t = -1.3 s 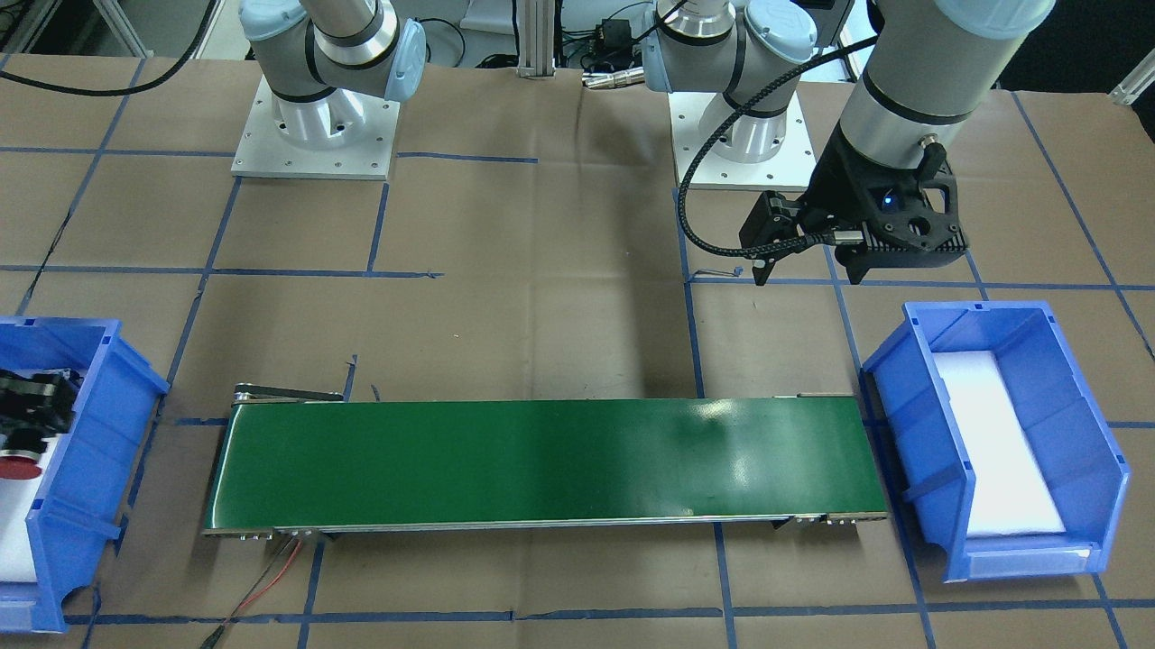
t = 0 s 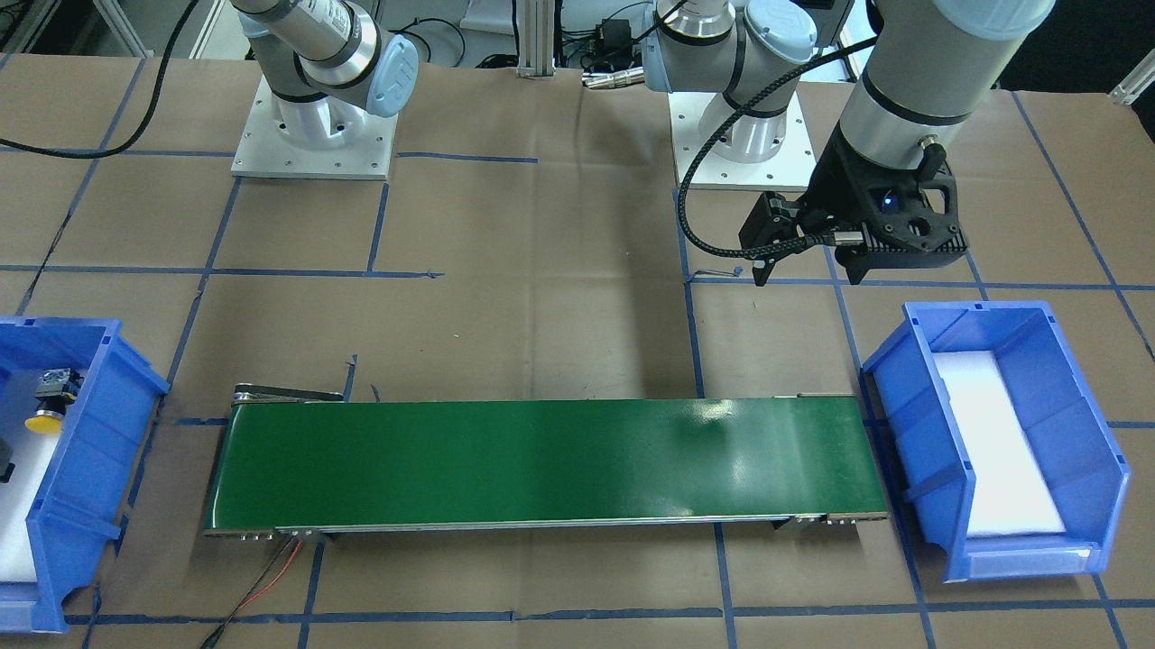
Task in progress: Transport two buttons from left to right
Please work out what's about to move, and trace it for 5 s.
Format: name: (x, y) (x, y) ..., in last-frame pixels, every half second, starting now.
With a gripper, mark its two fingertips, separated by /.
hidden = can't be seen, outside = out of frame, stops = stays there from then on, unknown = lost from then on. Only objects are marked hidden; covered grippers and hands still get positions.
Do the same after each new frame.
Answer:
robot's right gripper: (1, 474)/outside (27, 484)/outside (38, 488)/(3, 486) (47, 491)/outside (30, 486)/outside outside (37, 342)/outside (240, 309)/(143, 296) (309, 264)/(218, 254) (320, 248)/(229, 240) (328, 248)/(238, 241)

